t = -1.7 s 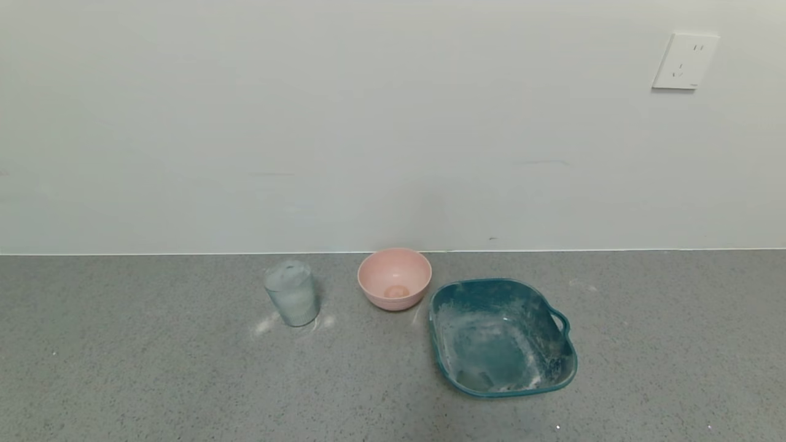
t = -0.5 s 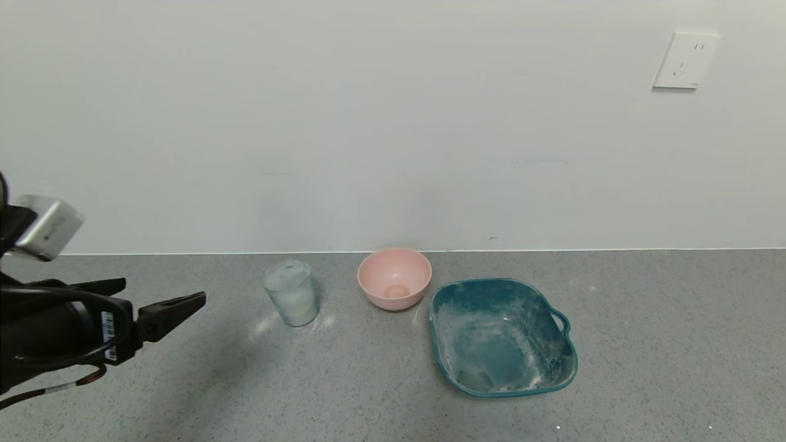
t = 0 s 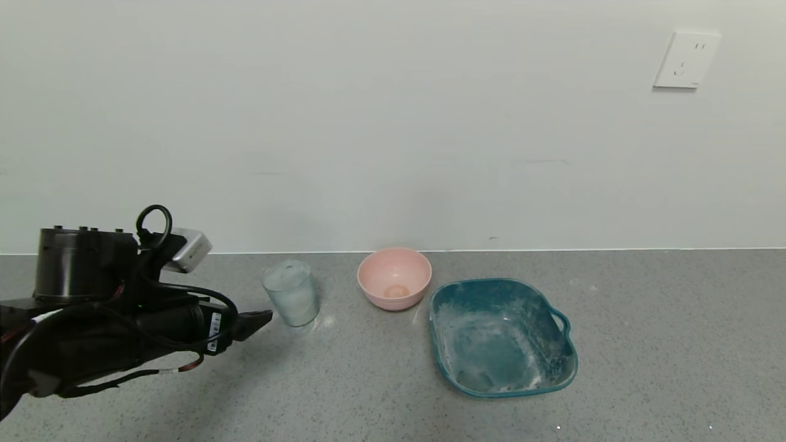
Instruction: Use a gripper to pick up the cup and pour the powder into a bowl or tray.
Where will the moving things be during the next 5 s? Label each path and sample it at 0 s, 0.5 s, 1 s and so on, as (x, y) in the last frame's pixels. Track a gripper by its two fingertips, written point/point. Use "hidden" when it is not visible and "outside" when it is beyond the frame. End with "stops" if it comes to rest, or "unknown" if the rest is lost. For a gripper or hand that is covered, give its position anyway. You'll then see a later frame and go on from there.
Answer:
robot's left gripper: (204, 300)/(264, 312) (238, 311)/(293, 316) (251, 307)/(303, 310) (257, 307)/(307, 308) (261, 309)/(309, 310) (265, 305)/(313, 305) (267, 299)/(314, 300) (270, 295)/(317, 297) (271, 291)/(318, 293) stops

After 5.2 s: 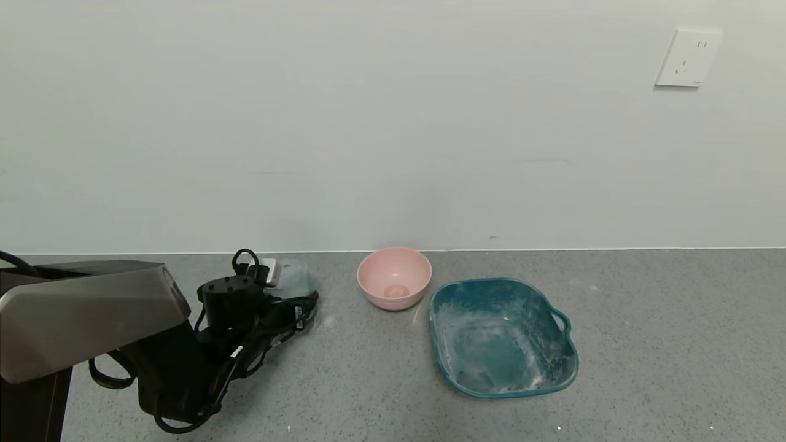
translucent blue cup: (291, 291) (292, 265) (302, 239) (343, 220) (385, 218) (415, 229) (445, 240) (467, 249) (468, 257) stops
robot's left gripper: (275, 291)/(311, 293) (272, 269)/(309, 272) (281, 237)/(320, 247) (319, 214)/(358, 230) (360, 206)/(398, 231) (396, 225)/(428, 255) (424, 232)/(451, 265) (442, 230)/(461, 269) (454, 236)/(463, 279) (462, 240)/(460, 283) (466, 243)/(457, 285)

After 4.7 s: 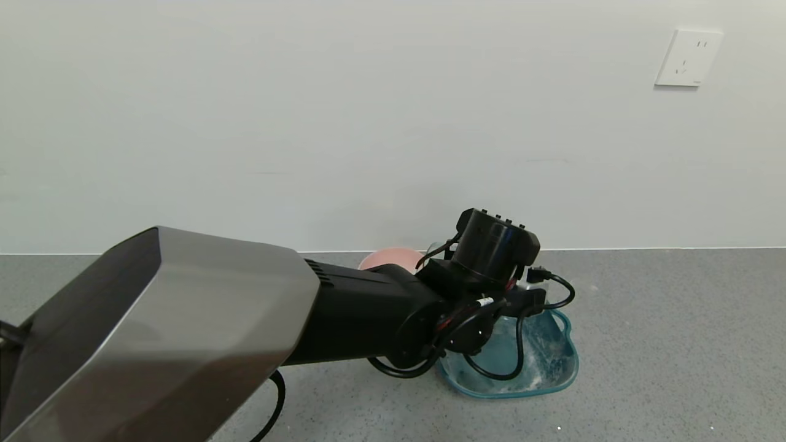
robot's left gripper: (461, 242)/(457, 284) (467, 244)/(457, 286) (466, 231)/(452, 272) (473, 219)/(459, 259) (477, 229)/(459, 267) (476, 231)/(455, 266) (476, 233)/(453, 267) (475, 238)/(451, 271) (476, 239)/(451, 272) (474, 239)/(450, 272) (470, 243)/(448, 278)

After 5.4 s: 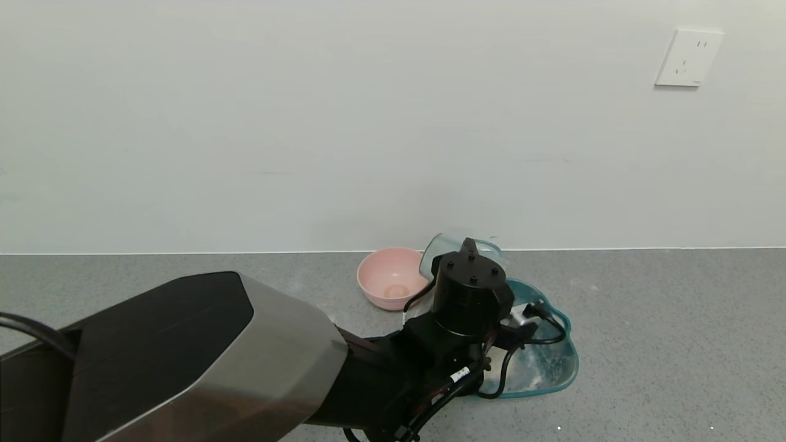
translucent blue cup: (463, 265) (457, 264) (440, 245) (414, 223) (381, 210) (348, 216) (320, 227) (301, 236) (292, 244) (286, 254) (290, 264)
robot's left gripper: (464, 243)/(449, 280) (452, 242)/(453, 281) (426, 228)/(439, 266) (390, 204)/(414, 239) (355, 195)/(383, 228) (321, 199)/(356, 229) (290, 217)/(333, 231) (284, 238)/(326, 246) (275, 244)/(317, 250) (267, 253)/(309, 254) (272, 267)/(310, 264)

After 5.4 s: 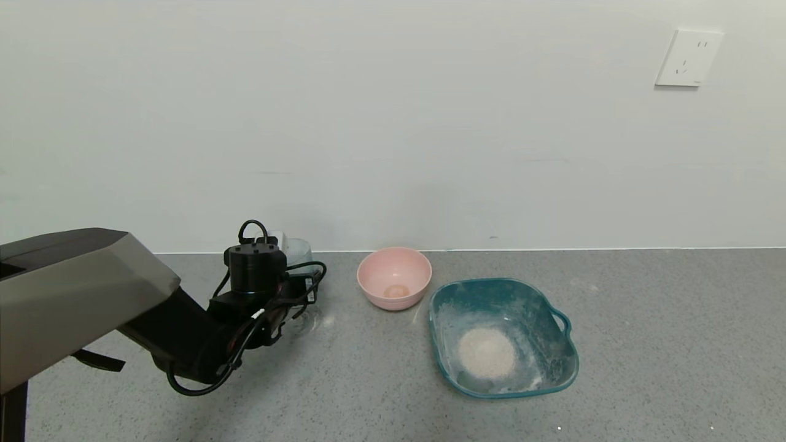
translucent blue cup: (292, 271) (295, 278) (297, 284) stops
robot's left gripper: (275, 275)/(312, 272) (281, 284)/(318, 281) (284, 290)/(319, 287) (280, 292)/(322, 289) (271, 288)/(319, 286) (236, 251)/(296, 251) (180, 217)/(254, 219) (24, 237)/(119, 250) outside outside outside

